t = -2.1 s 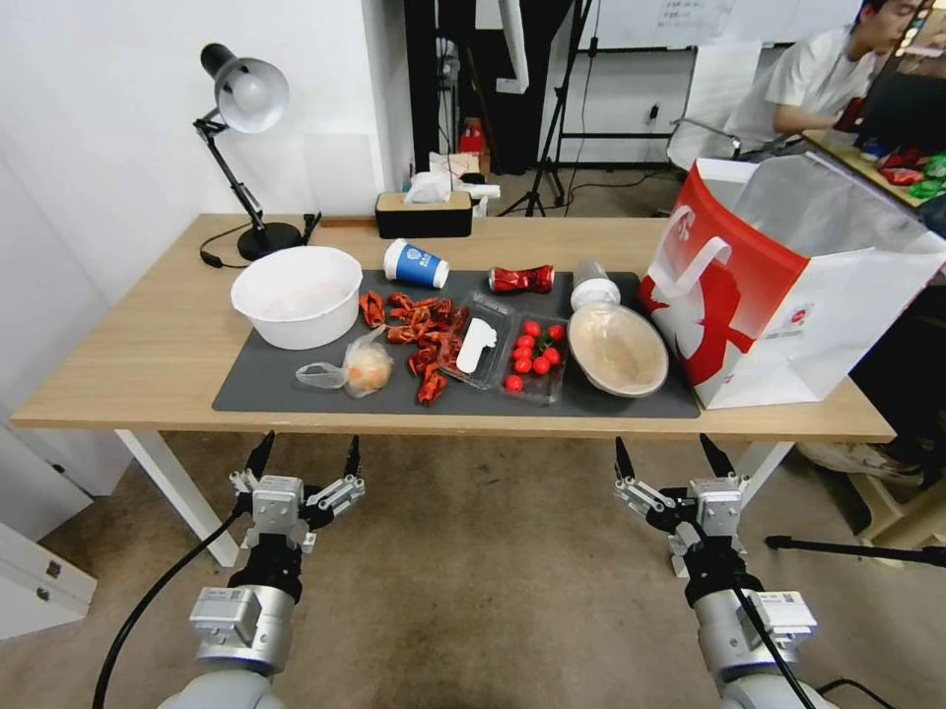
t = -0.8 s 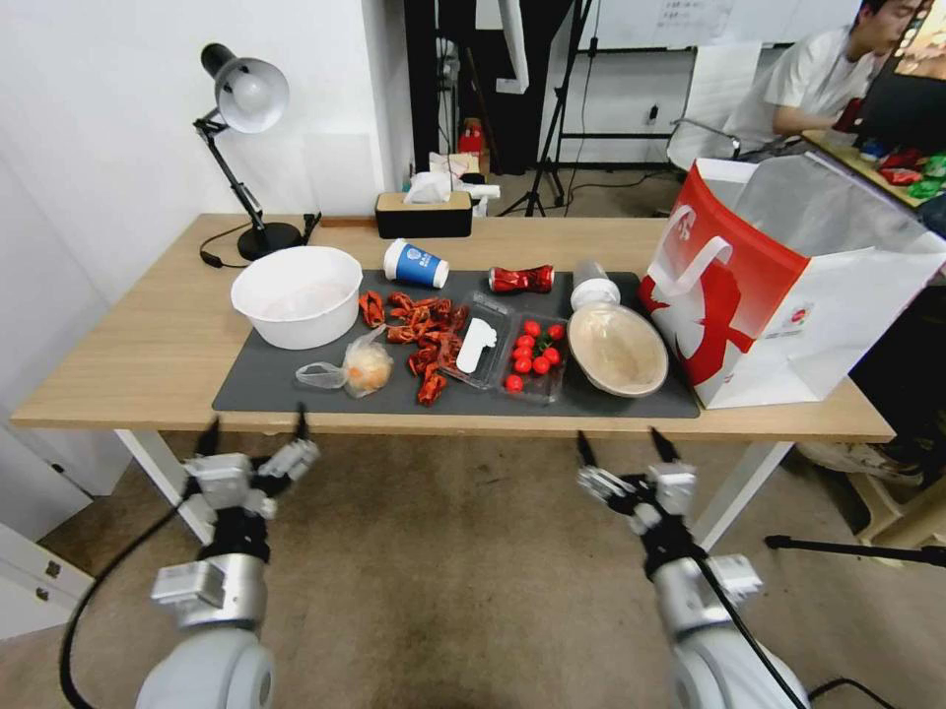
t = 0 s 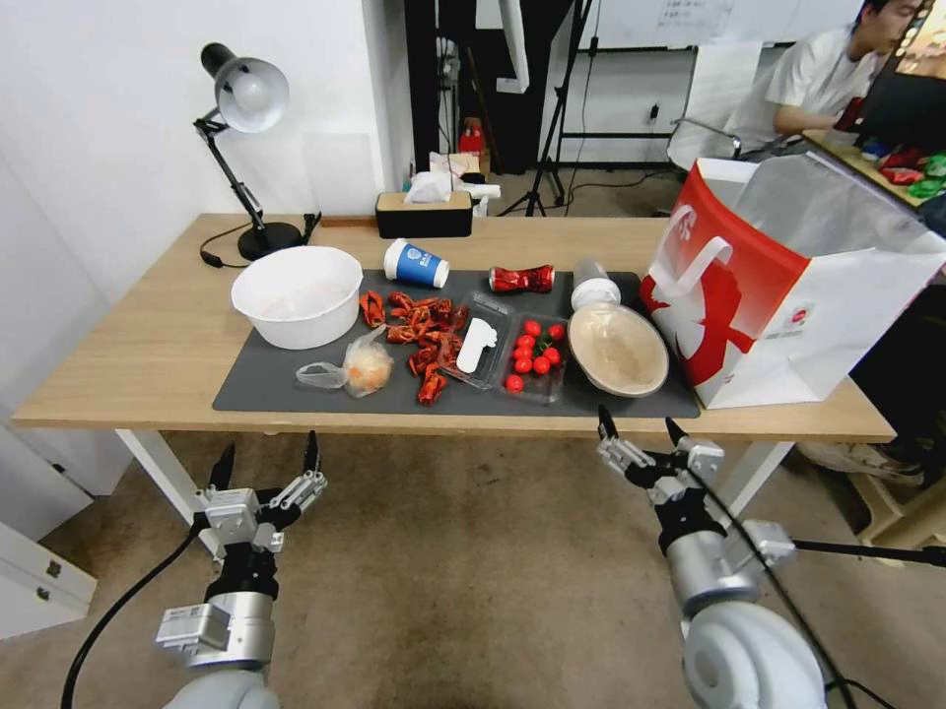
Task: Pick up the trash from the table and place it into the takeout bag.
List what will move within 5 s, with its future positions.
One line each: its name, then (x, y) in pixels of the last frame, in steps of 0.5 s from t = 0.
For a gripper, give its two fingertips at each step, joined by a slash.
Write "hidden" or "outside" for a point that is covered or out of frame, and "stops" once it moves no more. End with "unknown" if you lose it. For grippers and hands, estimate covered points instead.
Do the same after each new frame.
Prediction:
beige paper bowl: (618, 350) (617, 350) (617, 349) (616, 349) (651, 283) (685, 217) (720, 151) hidden hidden hidden hidden
robot's left gripper: (235, 445)/(312, 433) (228, 443)/(306, 431) (221, 446)/(300, 433) (223, 446)/(301, 433) (218, 441)/(298, 427) (202, 431)/(286, 416) (200, 432)/(284, 416) (198, 433)/(282, 417) (194, 431)/(278, 414) (186, 429)/(271, 412) (197, 439)/(280, 424)
robot's right gripper: (669, 418)/(606, 404) (675, 401)/(632, 360) (647, 396)/(612, 351) (638, 389)/(622, 367) (635, 369)/(635, 368) (661, 283)/(660, 283) (748, 187)/(747, 186) (867, 170)/(845, 164) (883, 176)/(808, 157) (848, 155)/(761, 136) (690, 286)/(619, 294)

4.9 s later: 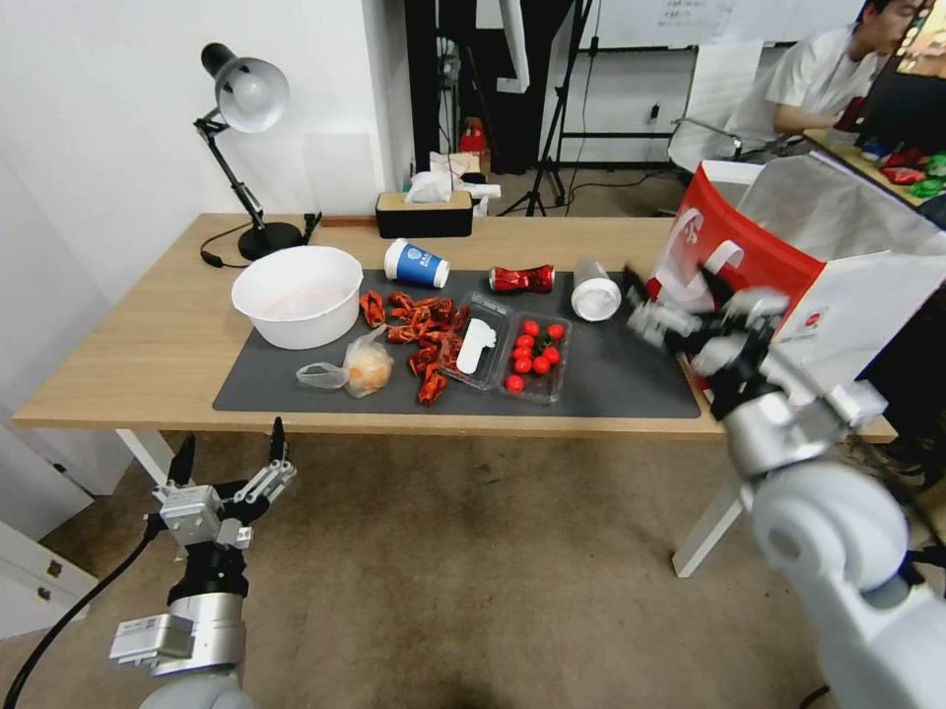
robot's left gripper: (193, 435)/(277, 419) (208, 444)/(289, 431) (222, 450)/(298, 438) (227, 451)/(302, 439) (229, 452)/(304, 440) (226, 446)/(302, 435) (217, 446)/(293, 434) (219, 448)/(294, 434) (219, 446)/(293, 433) (227, 446)/(300, 434) (228, 445)/(302, 433)
robot's right gripper: (705, 256)/(633, 259) (681, 392)/(610, 405) (677, 421)/(609, 427) (675, 425)/(608, 429) (658, 403)/(590, 411) (574, 325)/(509, 339) (540, 274)/(479, 282) (557, 256)/(500, 259) (592, 261)/(538, 258) (623, 271)/(571, 269) (630, 277)/(577, 275)

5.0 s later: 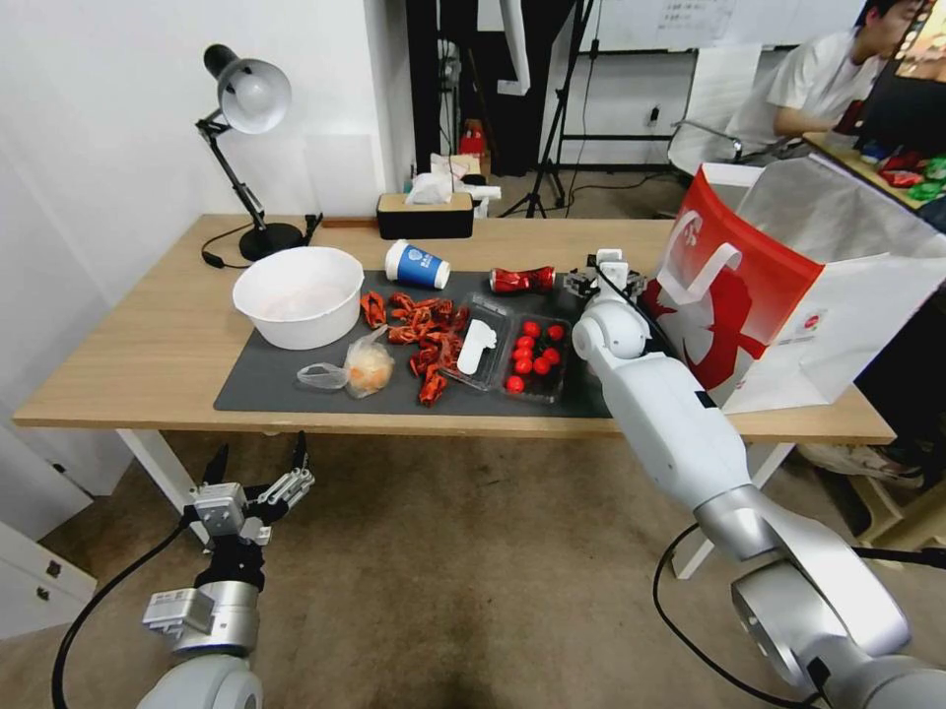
clear plastic cup with white lid: hidden (594, 289) (594, 289) (594, 289) (594, 289) (594, 289) (595, 287) (596, 283) (599, 263) (600, 214) (648, 155)
robot's right gripper: (630, 277)/(577, 275) (632, 281)/(578, 277) (636, 281)/(582, 278) (634, 268)/(579, 267) (636, 278)/(580, 276) (634, 288)/(579, 285) (631, 291)/(576, 289) (622, 291)/(579, 288) (625, 283)/(581, 280) (629, 229)/(579, 230) (644, 179)/(585, 183)

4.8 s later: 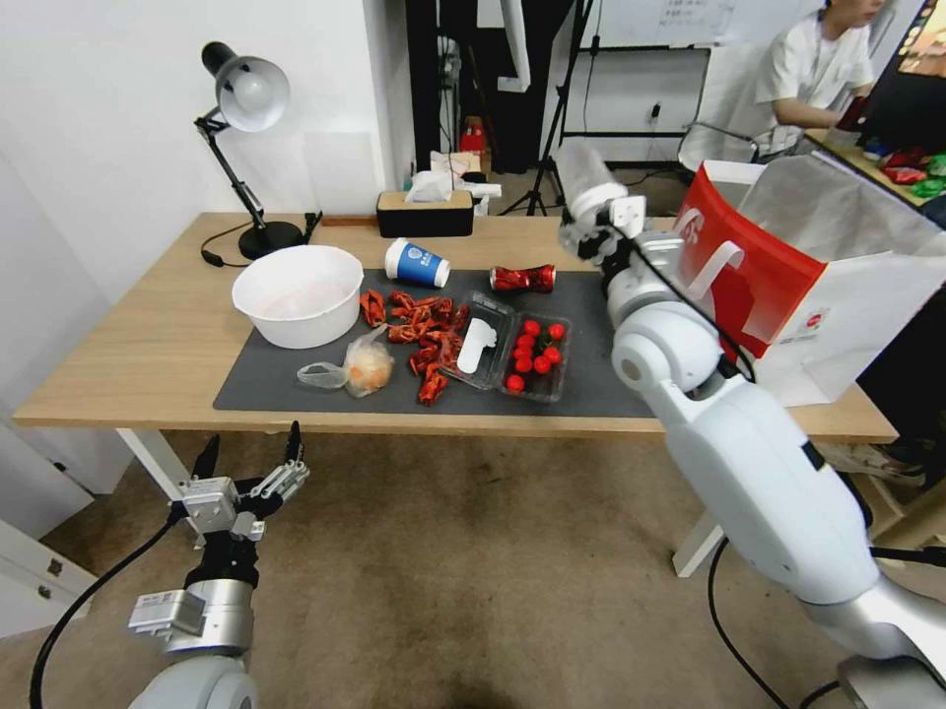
clear plastic cup with white lid: (590, 183) (735, 114) (810, 115) hidden hidden hidden hidden hidden hidden hidden hidden
robot's left gripper: (219, 436)/(296, 423) (219, 435)/(295, 423) (229, 433)/(304, 422) (227, 433)/(303, 422) (222, 434)/(298, 422) (216, 434)/(294, 422) (214, 434)/(292, 422) (226, 438)/(301, 426) (233, 443)/(306, 433) (232, 456)/(305, 446) (233, 458)/(306, 448)
robot's right gripper: (621, 208)/(567, 212) (777, 135)/(701, 139) (858, 143)/(774, 144) (863, 171)/(764, 167) (832, 172)/(736, 169) (714, 212)/(637, 212) (663, 277)/(596, 283) (672, 414)/(612, 414) (664, 450)/(604, 450) (662, 445)/(601, 446) (647, 438)/(588, 439)

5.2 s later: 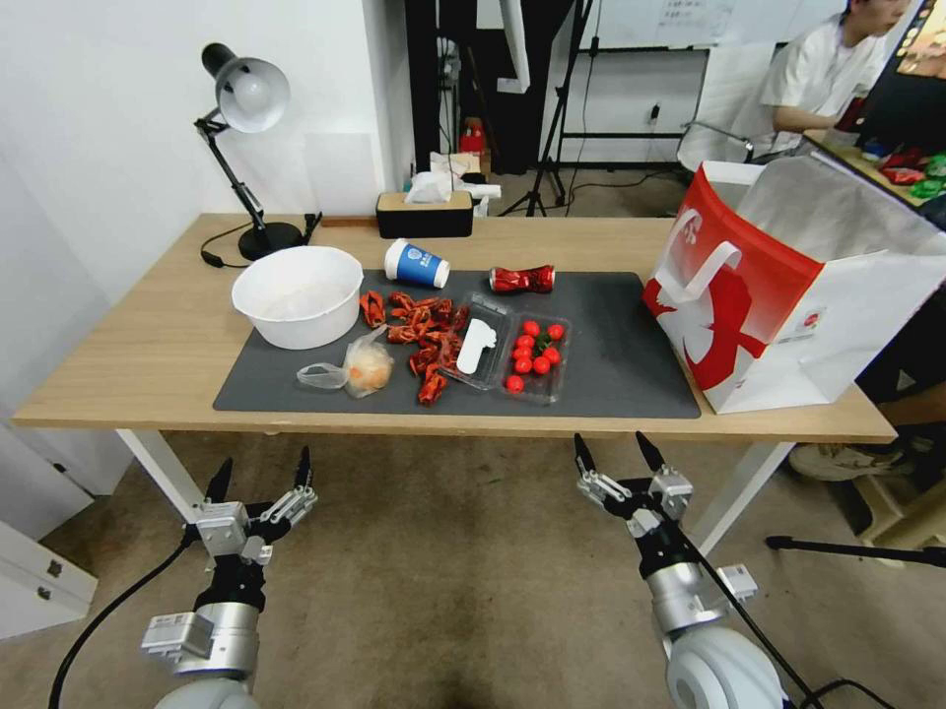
robot's left gripper: (232, 460)/(306, 449) (232, 456)/(305, 445) (240, 448)/(312, 438) (236, 451)/(308, 441) (233, 452)/(305, 441) (232, 449)/(305, 439) (235, 446)/(307, 437) (237, 442)/(309, 433) stops
robot's right gripper: (639, 431)/(580, 434) (586, 342)/(529, 350) (539, 277)/(483, 288) (532, 253)/(481, 272) (543, 229)/(499, 257) (542, 248)/(506, 277) (541, 249)/(508, 281) (547, 257)/(515, 287) (544, 261)/(513, 291) (543, 267)/(512, 298) (536, 269)/(511, 294)

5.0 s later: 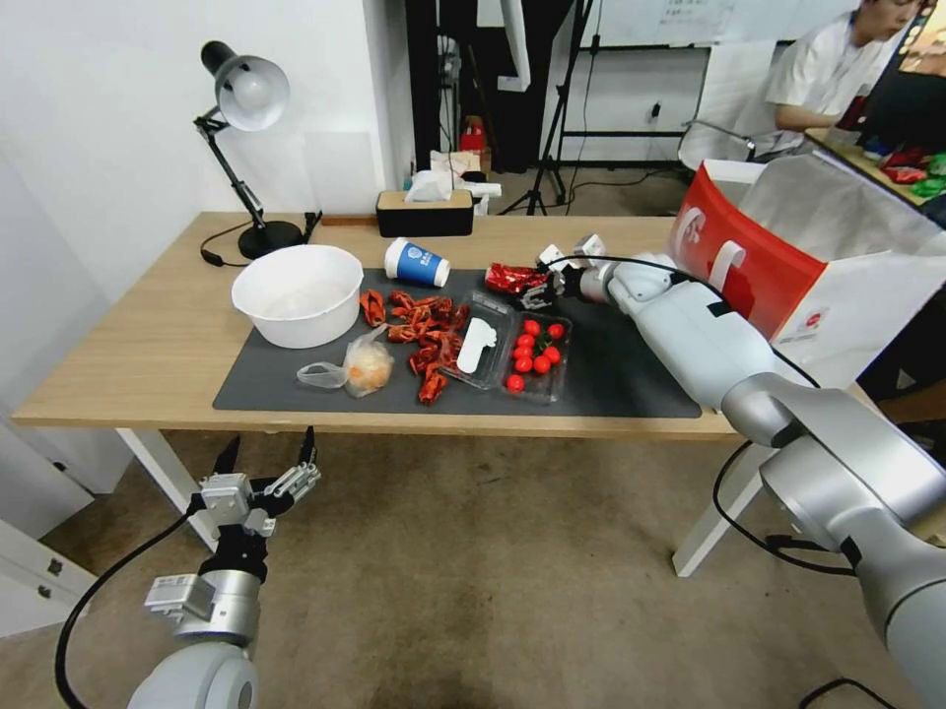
crushed red can: (516, 279) (511, 278) (510, 253) (531, 214) (548, 183) hidden hidden hidden hidden hidden hidden
robot's right gripper: (536, 269)/(511, 294) (531, 272)/(515, 288) (530, 250)/(512, 266) (533, 216)/(512, 234) (603, 156)/(571, 173) (808, 135)/(758, 139) (854, 181)/(785, 182) (860, 164)/(765, 164) (770, 176)/(687, 176) (710, 308)/(640, 310) (697, 417)/(633, 419)

